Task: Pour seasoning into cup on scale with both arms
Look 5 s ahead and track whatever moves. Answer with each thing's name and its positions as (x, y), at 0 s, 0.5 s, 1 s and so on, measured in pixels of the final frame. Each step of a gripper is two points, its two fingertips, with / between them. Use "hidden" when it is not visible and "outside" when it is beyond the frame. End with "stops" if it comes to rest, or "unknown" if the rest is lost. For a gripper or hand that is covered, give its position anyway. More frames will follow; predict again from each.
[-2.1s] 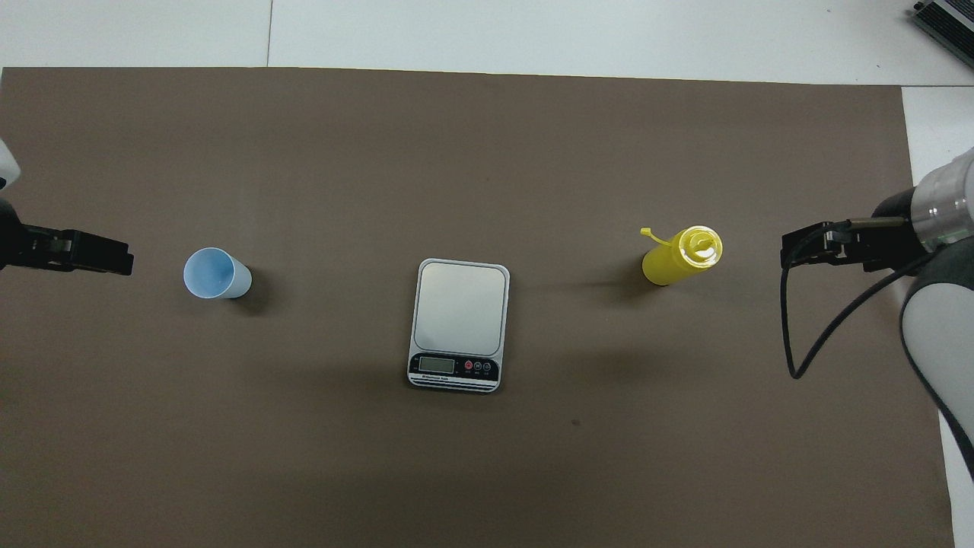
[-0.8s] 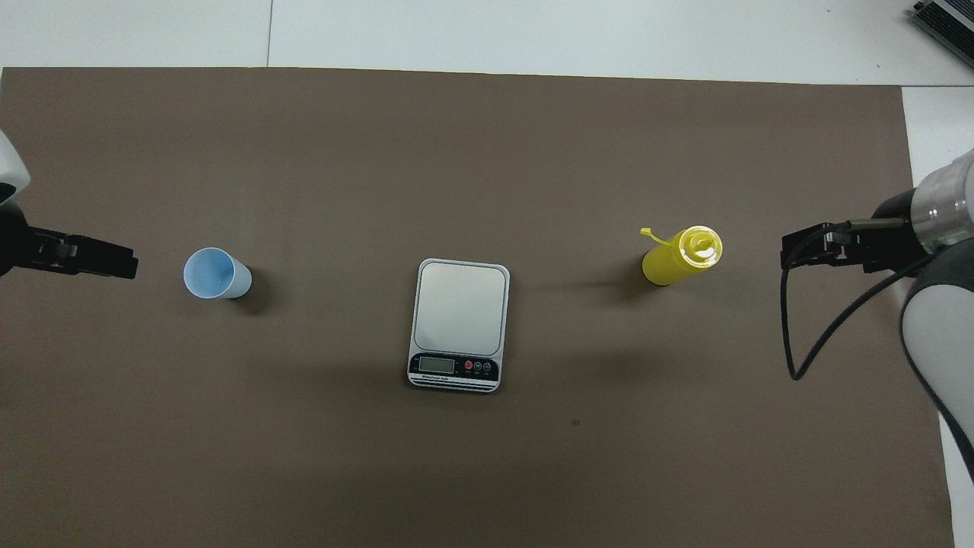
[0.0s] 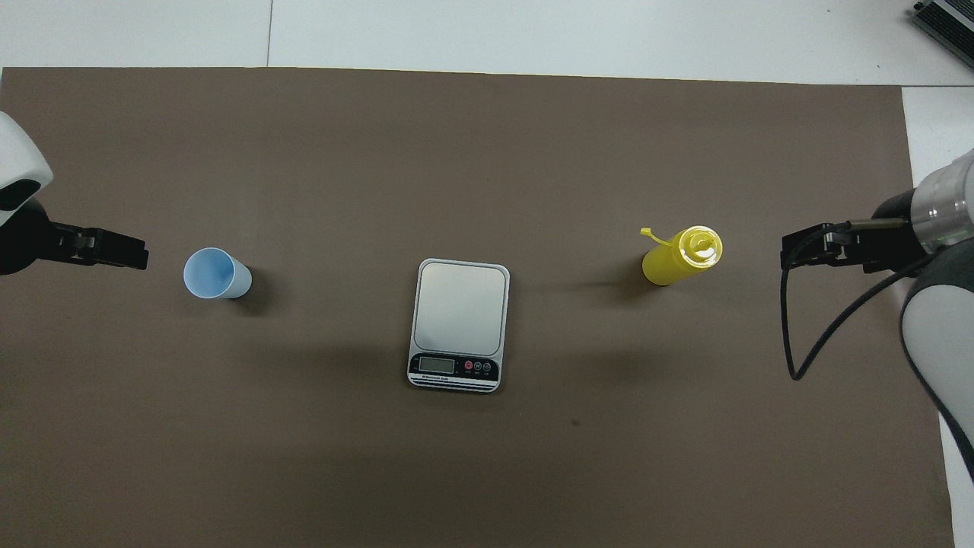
light blue cup: (218, 274) (218, 274) (218, 274) (218, 274) (215, 271) (201, 245) (301, 238) (416, 262) (446, 279) stops
robot's left gripper: (189, 251)/(125, 255) (205, 261)/(145, 269) (205, 267)/(148, 277) (216, 272)/(164, 282) (200, 276)/(191, 277) (180, 246)/(177, 246) (307, 229)/(305, 230) (403, 266)/(401, 266) (424, 282)/(422, 282) (428, 276)/(426, 276) (426, 274)/(424, 274)

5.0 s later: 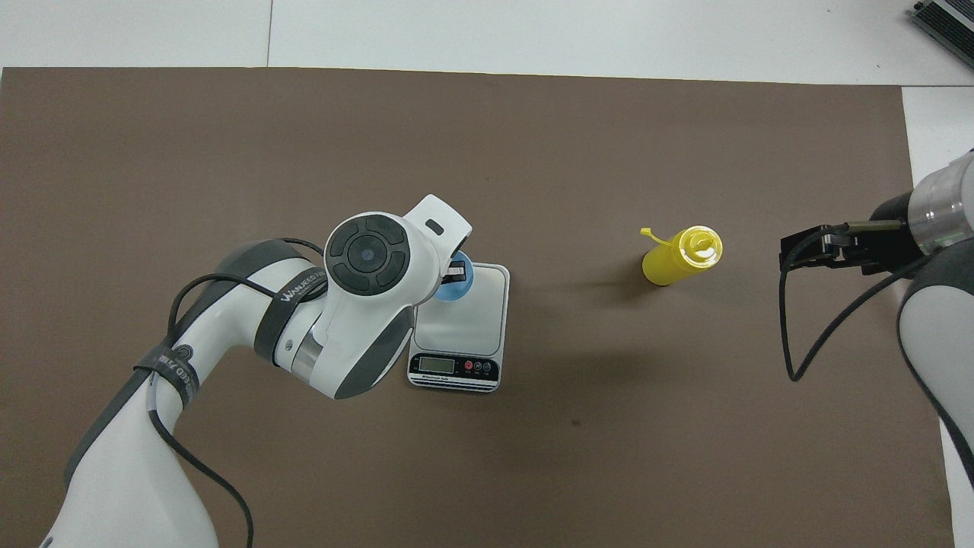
yellow squeeze bottle: (680, 256) (680, 256) (680, 256) (680, 256) (680, 256) (680, 256) (680, 256) (680, 256) (677, 254) (668, 248) (644, 238)
robot's left gripper: (427, 274)/(425, 274) (444, 274)/(406, 279) (326, 226)/(257, 228) (175, 229)/(93, 225) (155, 239)/(73, 235) (122, 238)/(41, 236) (113, 247)/(30, 245) (112, 252)/(29, 249) (114, 253)/(30, 252) stops
robot's right gripper: (863, 265)/(786, 261) (863, 265)/(786, 261) (863, 265)/(786, 261) (862, 261)/(786, 266) (866, 250)/(809, 276) (801, 235)/(775, 278) (759, 242)/(742, 289) (706, 238)/(686, 284) (674, 230)/(651, 274) (646, 229)/(630, 258) (604, 225)/(588, 255)

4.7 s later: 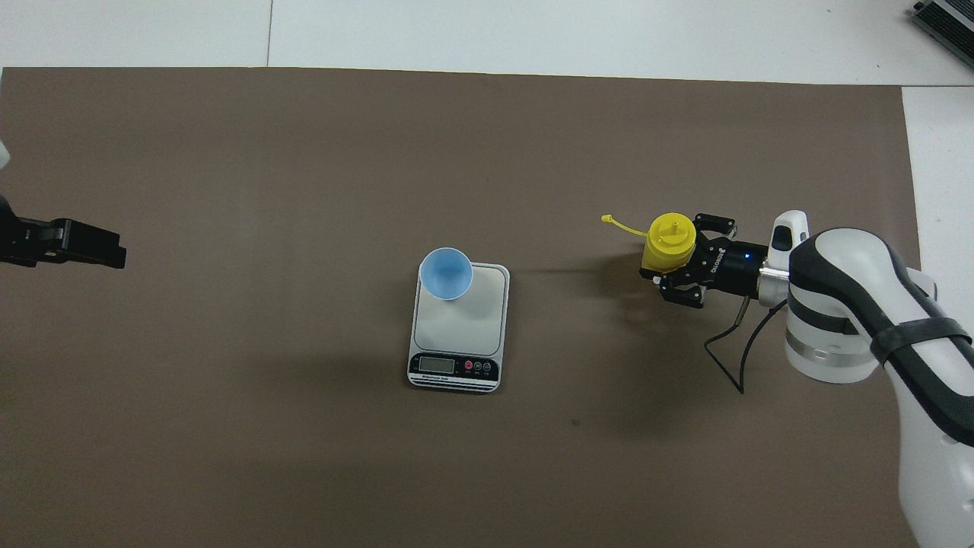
yellow squeeze bottle: (668, 248) (623, 228) (604, 226) (599, 223) (578, 226) (558, 222) (537, 216) (515, 209) (503, 202) (504, 207) (516, 216)
robot's right gripper: (619, 226)/(602, 255) (610, 217)/(595, 244) (611, 215)/(600, 246) (616, 203)/(611, 237) (591, 206)/(594, 239) (564, 200)/(572, 232) (533, 197)/(542, 230) (513, 183)/(527, 214) (499, 174)/(516, 203) (500, 186)/(520, 208) (505, 189)/(524, 211)

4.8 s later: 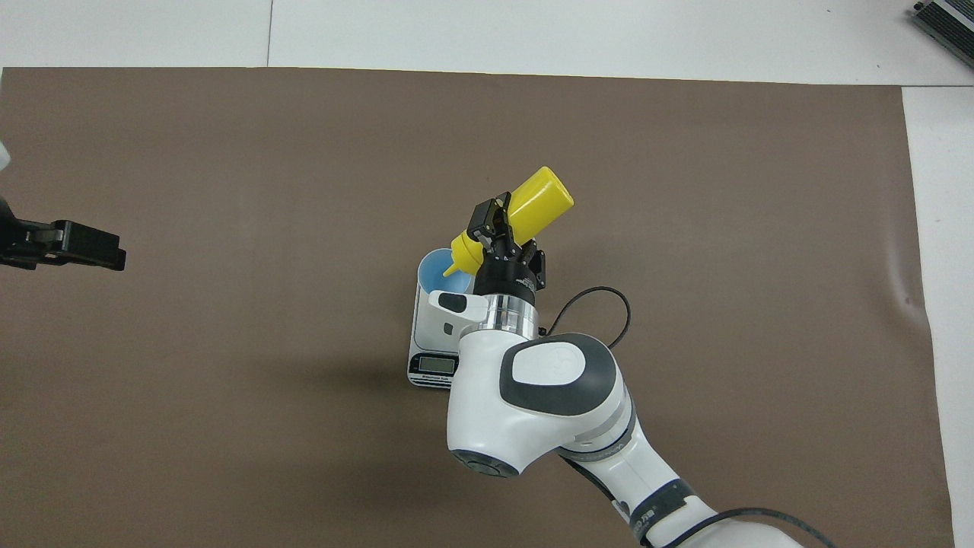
yellow squeeze bottle: (511, 221) (524, 208) (540, 196) (566, 183) (601, 178) (648, 192) (668, 200) (675, 209) (663, 220) (648, 234) (644, 244)
robot's right gripper: (504, 191)/(523, 213) (522, 174)/(539, 198) (543, 161)/(553, 190) (580, 149)/(578, 184) (631, 151)/(619, 187) (678, 185)/(661, 219) (687, 199)/(671, 230) (658, 208)/(645, 236) (634, 221)/(620, 246) (632, 223)/(617, 248) (646, 215)/(620, 258)

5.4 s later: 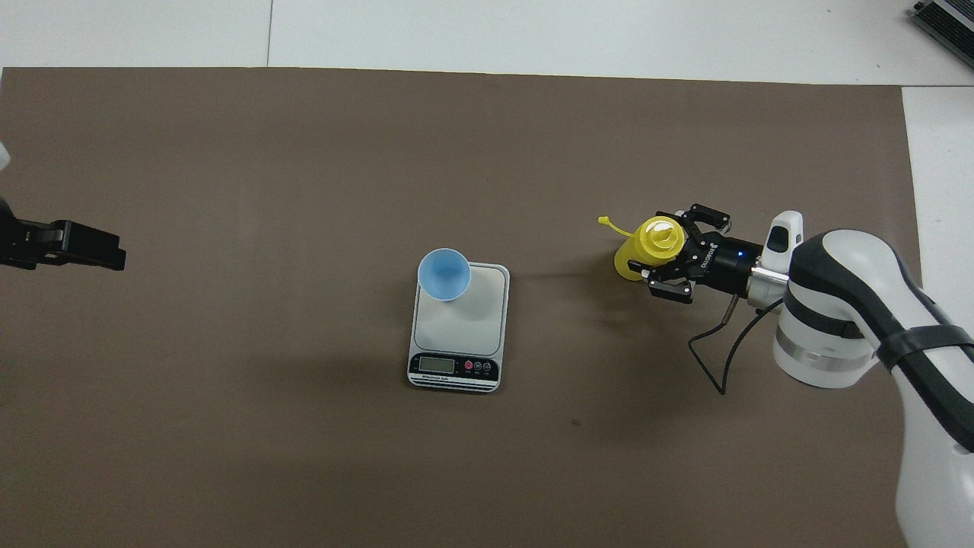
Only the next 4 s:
robot's right gripper: (655, 218)/(629, 262) (686, 230)/(668, 282) (725, 213)/(712, 271) (772, 188)/(745, 247) (813, 167)/(759, 213) (834, 200)/(761, 204) (875, 254)/(800, 247) (907, 275)/(831, 263) (908, 259)/(830, 248)

